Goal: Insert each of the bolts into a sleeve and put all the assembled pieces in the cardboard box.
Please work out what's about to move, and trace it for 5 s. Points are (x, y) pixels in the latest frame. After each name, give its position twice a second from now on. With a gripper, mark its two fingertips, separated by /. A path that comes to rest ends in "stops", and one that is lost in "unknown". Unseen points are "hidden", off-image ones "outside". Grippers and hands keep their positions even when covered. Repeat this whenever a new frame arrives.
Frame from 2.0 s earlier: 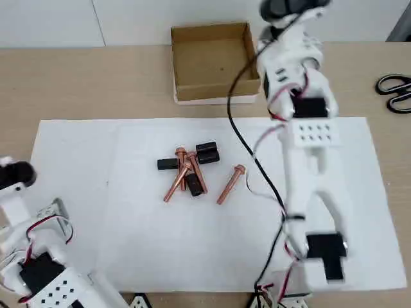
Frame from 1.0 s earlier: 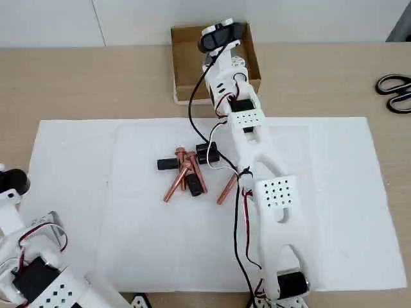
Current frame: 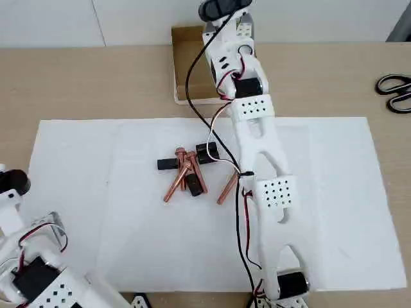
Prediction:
right gripper: (209, 23)/(247, 14) (239, 32)/(273, 28) (258, 61)/(290, 58) (271, 87)/(303, 86) (222, 143)/(249, 137) (196, 168)/(220, 159) (183, 172)/(206, 162) (171, 177)/(193, 166) (180, 183)/(199, 173) (184, 186)/(200, 179) (185, 186)/(199, 180)

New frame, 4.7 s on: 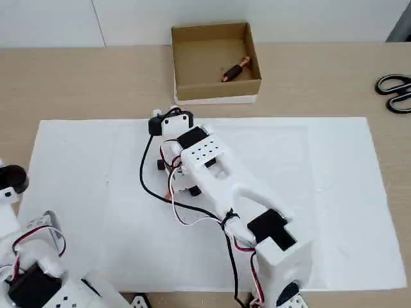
black sleeve: (192, 185) (193, 185) (217, 170) (251, 170) (263, 178) (264, 184) (266, 186) (271, 173) (282, 156) (297, 159) (305, 159)
left gripper: (28, 218)/(48, 210) (28, 218)/(48, 210) (28, 218)/(48, 210) (28, 218)/(48, 210) (28, 218)/(48, 210) (28, 218)/(48, 210) (28, 218)/(48, 210) (28, 207)/(51, 201) (43, 185)/(72, 181) (118, 157)/(146, 160) (168, 173)/(190, 185)
right gripper: (185, 187)/(198, 180) (186, 186)/(199, 180) (210, 171)/(224, 167) (244, 170)/(259, 168) (256, 177)/(270, 177) (257, 184)/(271, 183) (259, 187)/(273, 185) (264, 172)/(278, 172) (274, 154)/(289, 155) (290, 157)/(305, 159) (297, 157)/(313, 159)

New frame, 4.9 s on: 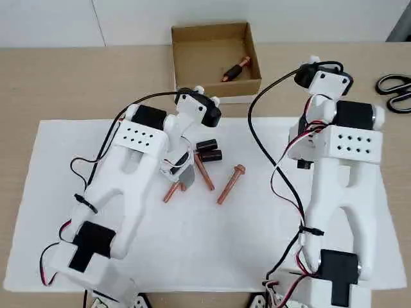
black sleeve: (305, 159) (304, 159) (303, 163) (302, 164) (302, 164) (302, 164) (302, 164) (297, 164) (290, 164) stops
copper bolt: (178, 182) (178, 182) (178, 182) (178, 182) (178, 182) (178, 181) (161, 176) (137, 181) (120, 192) stops
left gripper: (167, 172)/(190, 184) (173, 175)/(192, 187) (175, 174)/(189, 182) (176, 172)/(187, 179) (178, 171)/(188, 178) (179, 170)/(189, 177) (161, 164)/(171, 170) (136, 169)/(146, 173) (118, 180)/(128, 182) (120, 181)/(130, 183) (119, 183)/(129, 186)
right gripper: (297, 157)/(313, 159) (297, 157)/(312, 159) (295, 161)/(310, 163) (294, 162)/(310, 164) (294, 162)/(310, 164) (294, 162)/(310, 164) (294, 162)/(310, 164) (289, 162)/(304, 164) (282, 162)/(297, 163) stops

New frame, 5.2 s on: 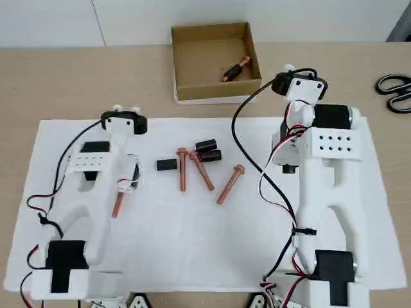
black sleeve: (290, 164) (291, 155) (292, 147) (284, 146) (257, 154) (233, 162) (231, 169) (220, 174) (217, 176) (212, 179) (210, 179)
copper bolt: (119, 196) (119, 182) (118, 168) (129, 153) (162, 131) (181, 118) (168, 139) (183, 148) (202, 145) (208, 145) (208, 148)
left gripper: (118, 185)/(128, 187) (116, 170)/(126, 172) (114, 155)/(124, 156) (124, 141)/(134, 141) (157, 121)/(168, 123) (174, 113)/(188, 116) (161, 135)/(175, 138) (176, 143)/(191, 148) (195, 139)/(211, 144) (202, 139)/(218, 144) (202, 141)/(218, 146)
right gripper: (282, 162)/(297, 163) (282, 154)/(299, 154) (283, 146)/(301, 144) (274, 144)/(293, 140) (246, 150)/(265, 146) (223, 160)/(240, 154) (221, 167)/(239, 162) (210, 174)/(227, 166) (207, 176)/(224, 168) (203, 178)/(219, 171) (201, 179)/(218, 172)

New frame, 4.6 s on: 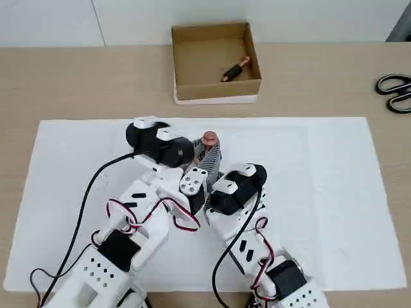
black sleeve: (211, 179) (210, 179) (210, 179) (210, 179) (210, 179) hidden hidden hidden (209, 180) (209, 180) (225, 174)
copper bolt: (209, 146) (208, 148) (208, 150) (204, 157) (203, 158) (208, 158) (209, 161) (209, 166) (208, 176) (208, 178) (225, 172)
left gripper: (203, 139)/(218, 144) (202, 142)/(218, 146) (202, 144)/(218, 149) (197, 151)/(213, 156) (196, 152)/(212, 157) (202, 153)/(217, 158) (203, 155)/(218, 160) (203, 160)/(217, 165) (199, 167)/(218, 172) (182, 151)/(207, 157) (135, 145)/(161, 144)
right gripper: (202, 179)/(218, 172) (201, 179)/(218, 172) (200, 179)/(218, 172) (200, 179)/(217, 171) (200, 179)/(217, 171) (202, 178)/(219, 171) (202, 178)/(218, 171) (202, 178)/(218, 171) (201, 179)/(217, 172) (200, 179)/(217, 172) (216, 173)/(233, 166)

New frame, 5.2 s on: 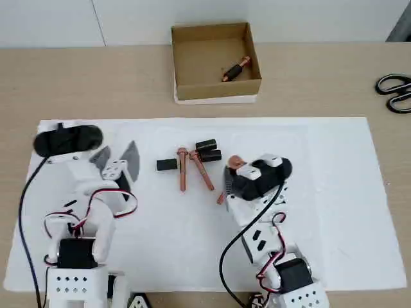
black sleeve: (236, 170) (297, 150) (285, 84) (260, 42) (234, 38) hidden hidden hidden (239, 78) stops
copper bolt: (236, 168) (298, 147) hidden hidden hidden hidden hidden hidden (240, 77) stops
left gripper: (108, 146)/(134, 141) (83, 170)/(108, 162) (79, 173)/(104, 165) (76, 175)/(101, 166) (76, 175)/(101, 166) (76, 175)/(101, 166) (78, 177)/(102, 169) (79, 180)/(103, 171) (81, 184)/(106, 176) (86, 192)/(110, 184) (86, 193)/(110, 185)
right gripper: (226, 168)/(244, 162) (287, 142)/(310, 139) (275, 81)/(295, 77) (251, 43)/(268, 38) (222, 47)/(237, 43) (216, 63)/(230, 59) (213, 57)/(240, 47) (198, 61)/(235, 48) (169, 107)/(201, 93) (148, 161)/(173, 144) (159, 156)/(182, 141)

